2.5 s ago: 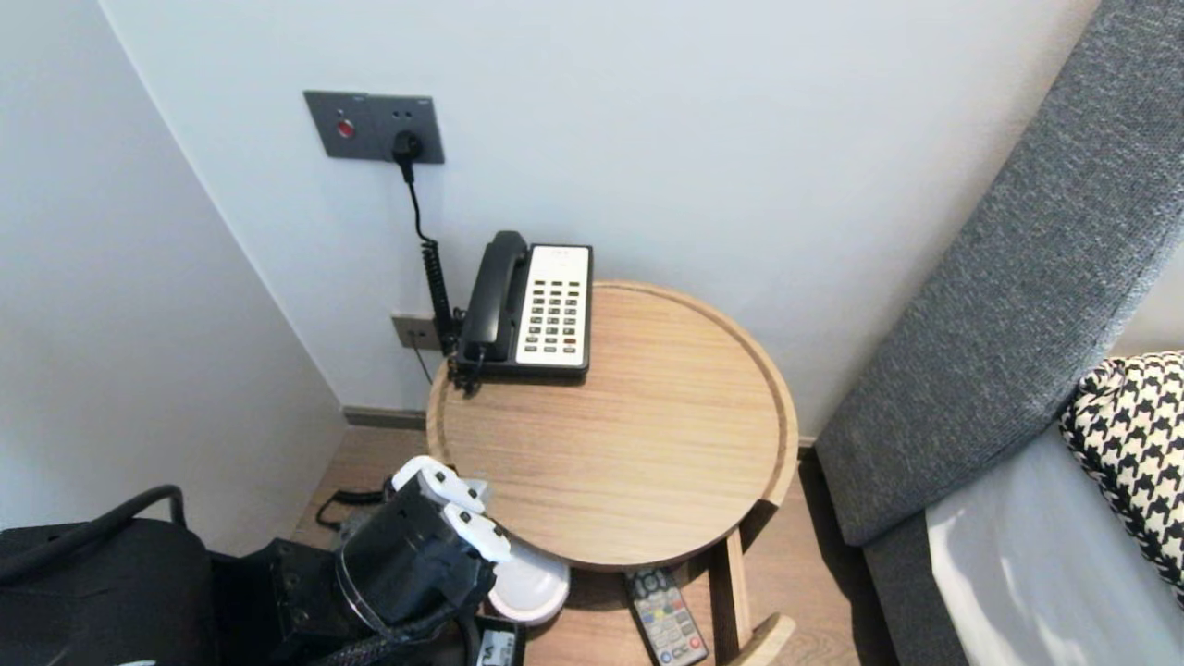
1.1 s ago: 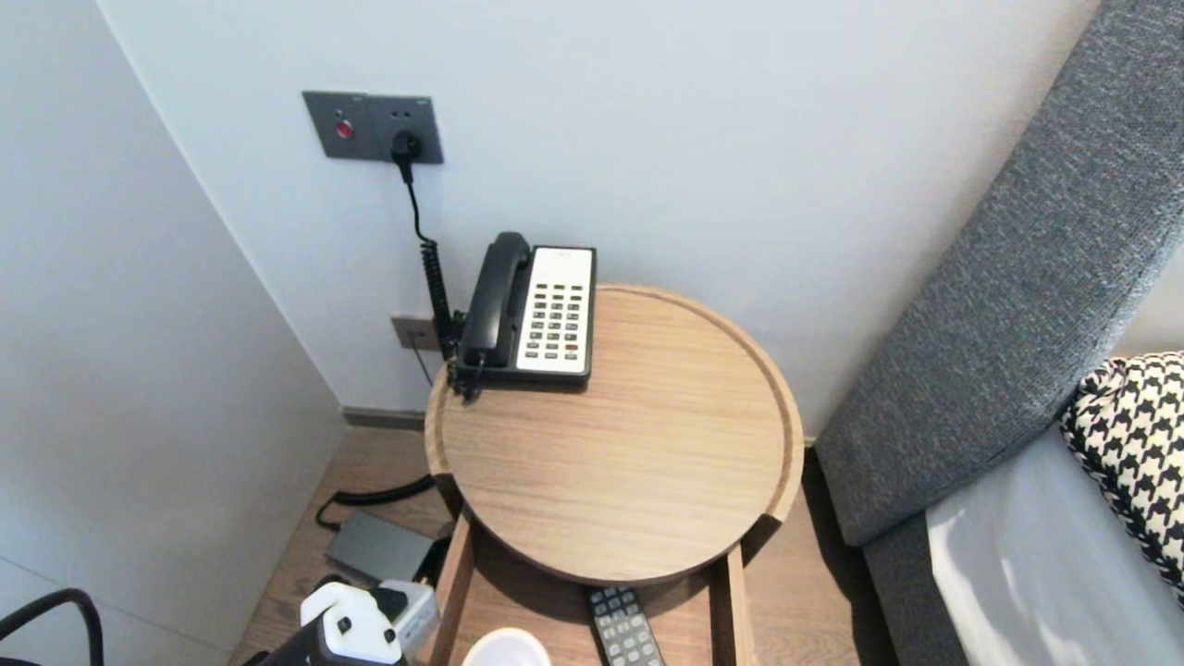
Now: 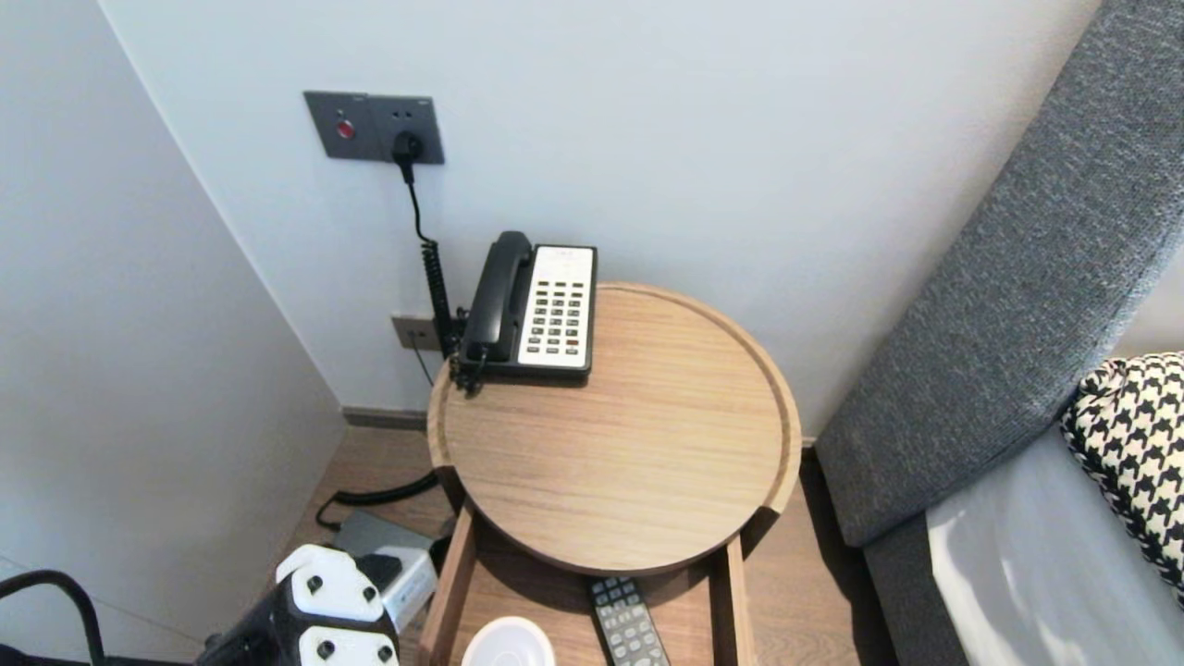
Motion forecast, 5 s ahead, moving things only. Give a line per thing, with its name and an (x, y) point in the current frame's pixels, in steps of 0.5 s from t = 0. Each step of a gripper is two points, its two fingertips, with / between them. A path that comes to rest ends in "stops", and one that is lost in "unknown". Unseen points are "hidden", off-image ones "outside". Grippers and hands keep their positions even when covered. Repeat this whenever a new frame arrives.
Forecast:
robot's left gripper: outside (461, 664)/outside (474, 639)/(488, 645) (454, 626)/(528, 658) (477, 626)/outside (475, 635)/outside (464, 648)/outside (458, 661)/outside (457, 662)/outside outside (476, 664)/outside

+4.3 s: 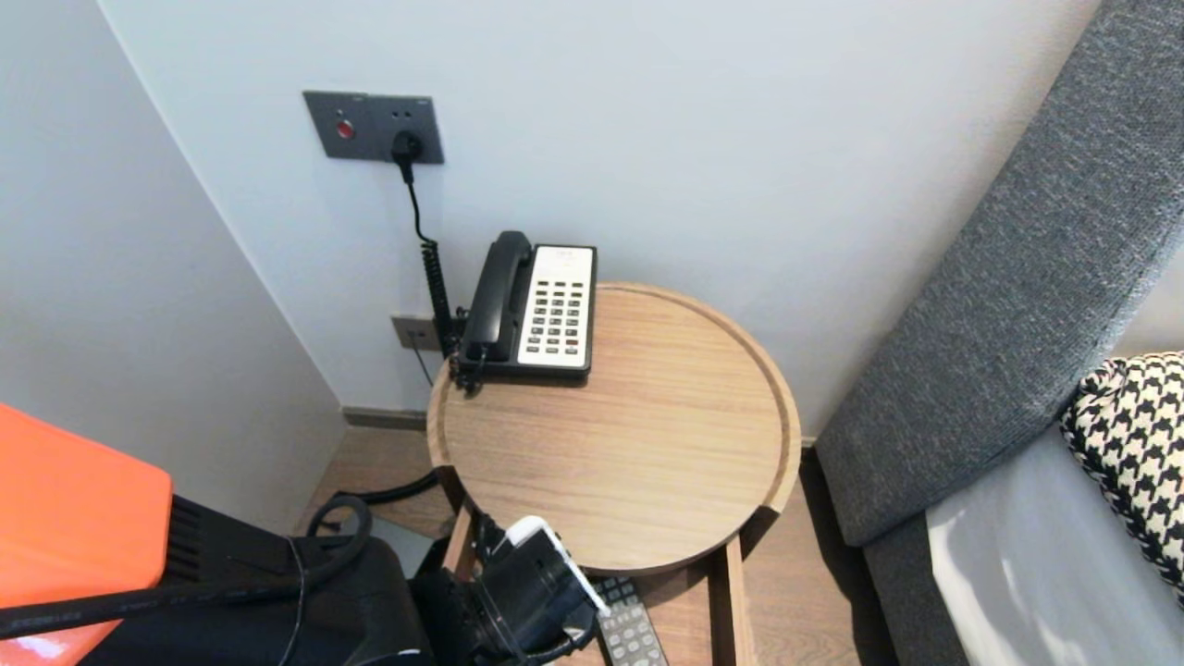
white round device: hidden hidden hidden hidden hidden (529, 616) (521, 496) (498, 460) (514, 447) (523, 457) (522, 463)
robot's left gripper: (456, 664)/outside outside outside outside (474, 664)/outside (483, 626)/outside (481, 511)/(568, 539) (465, 456)/(548, 475) (488, 449)/(565, 466) (489, 460)/(564, 480) (488, 465)/(563, 486)

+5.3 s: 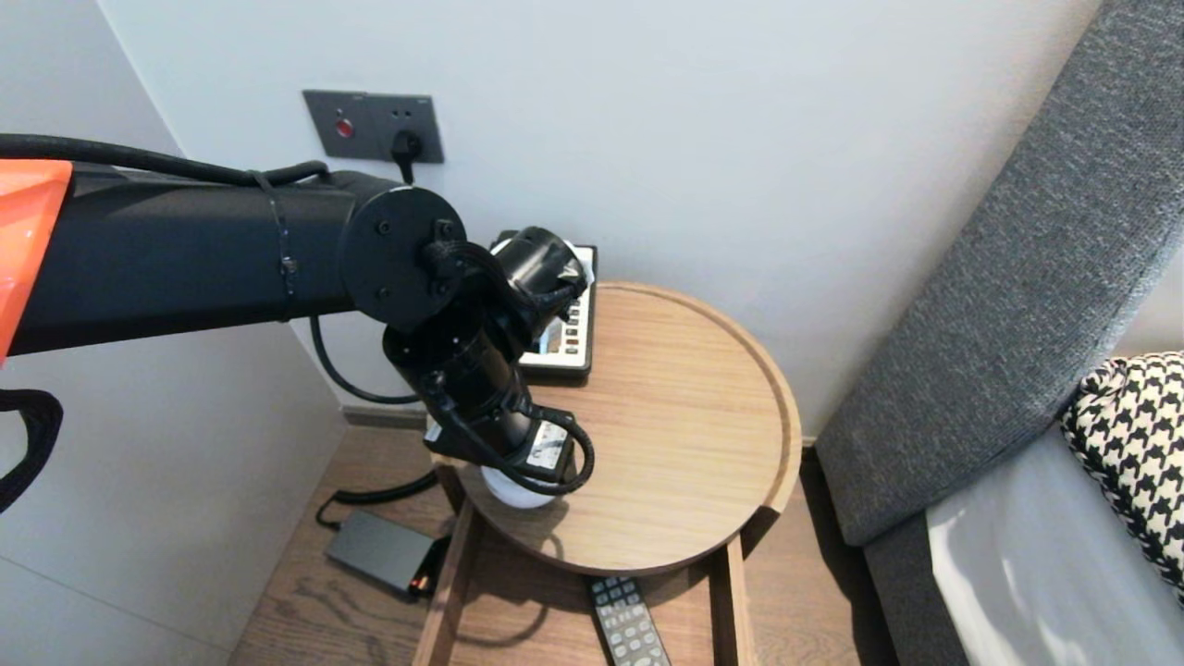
robot's left gripper: (491, 467)/(566, 488) (490, 473)/(565, 494) (488, 472)/(568, 495) (483, 468)/(575, 495) (472, 424)/(547, 443) (417, 473)/(419, 474) (373, 625)/(375, 626) (418, 656)/(420, 657) (499, 662)/(502, 662) outside outside

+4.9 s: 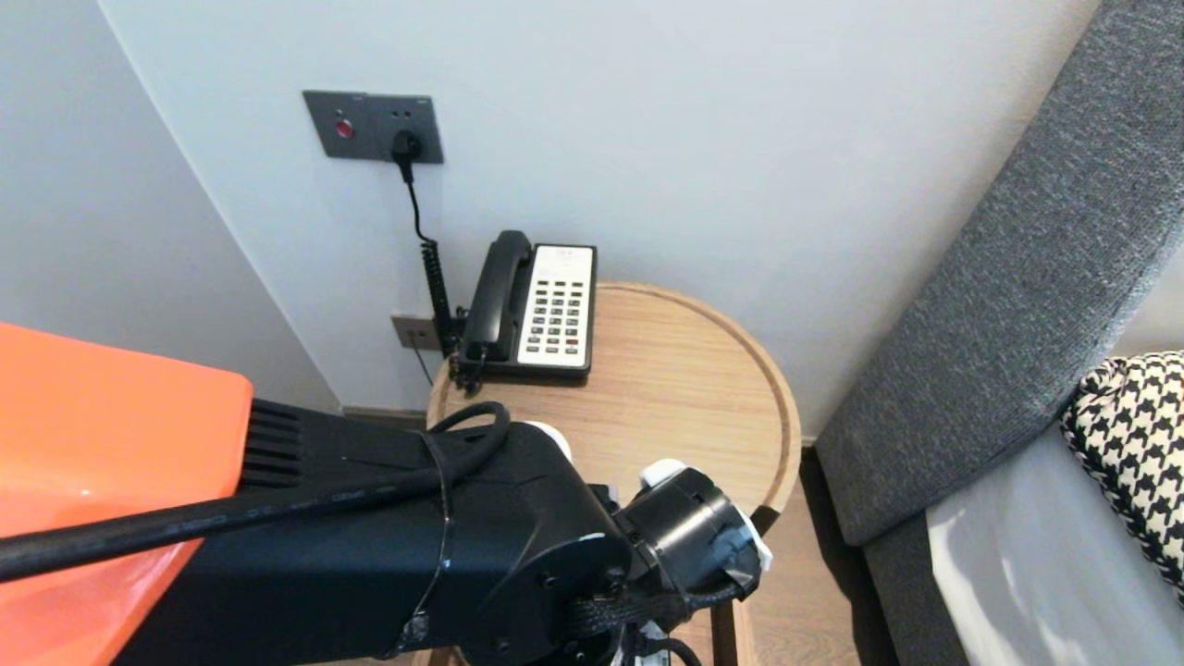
robot's left gripper: outside outside outside (573, 664)/(675, 645) outside/(669, 645) (556, 661)/(662, 635) (574, 646)/(678, 618) (562, 648)/(663, 622) (540, 662)/(644, 636) (524, 661)/(631, 632) (537, 648)/(642, 617)

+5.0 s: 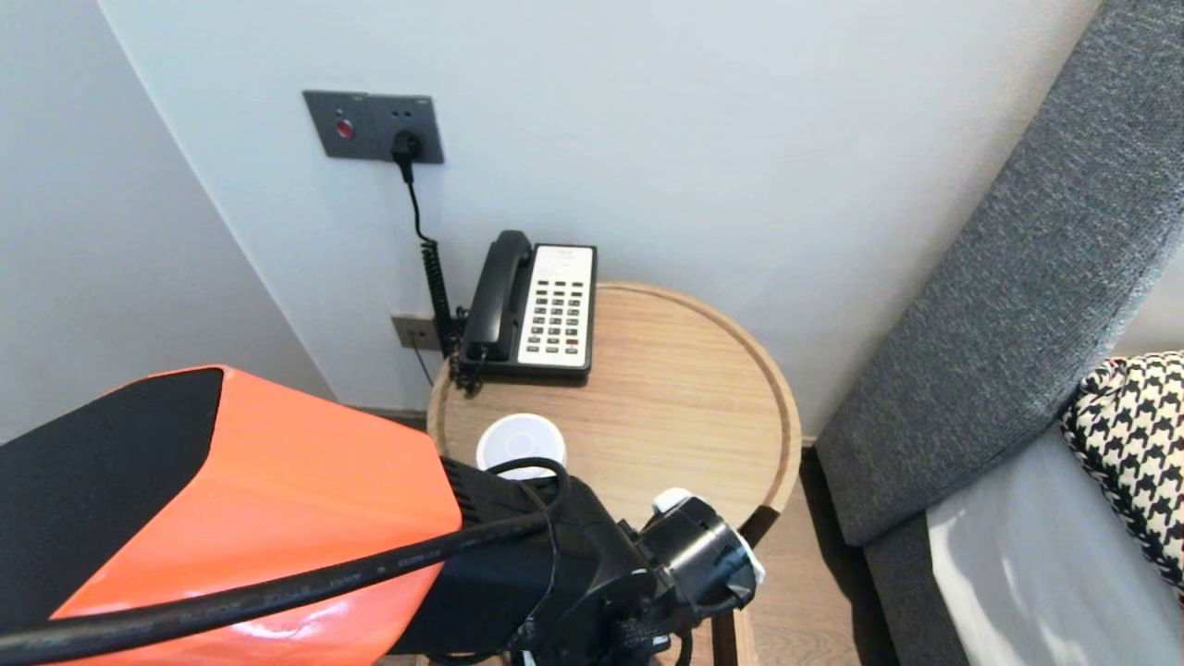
robot's left gripper: (537, 648)/(642, 617) (539, 646)/(643, 617) (538, 647)/(643, 623) (539, 650)/(643, 626) (558, 647)/(624, 632) (568, 647)/(618, 636) (567, 651)/(619, 643) (556, 639)/(606, 624) (538, 649)/(587, 625) (524, 661)/(573, 630) (518, 653)/(566, 621)

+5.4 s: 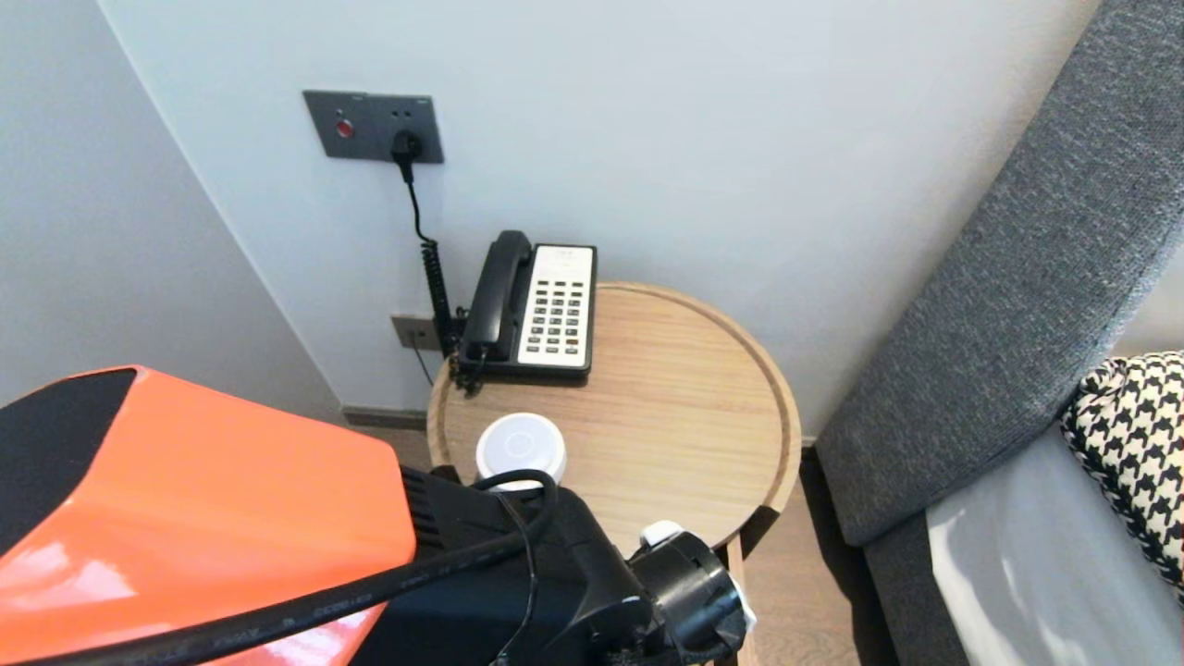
black remote control: hidden hidden hidden hidden hidden (520, 631) (521, 555) (522, 479) (532, 414) (599, 424) (638, 454)
robot's left gripper: (512, 652)/(562, 619) (505, 655)/(556, 621) (499, 639)/(548, 603) (488, 631)/(539, 594) (477, 621)/(529, 583) (441, 593)/(495, 554) (419, 533)/(475, 497) (430, 439)/(488, 409) (480, 350)/(542, 335) (569, 349)/(630, 352) (619, 389)/(676, 399)

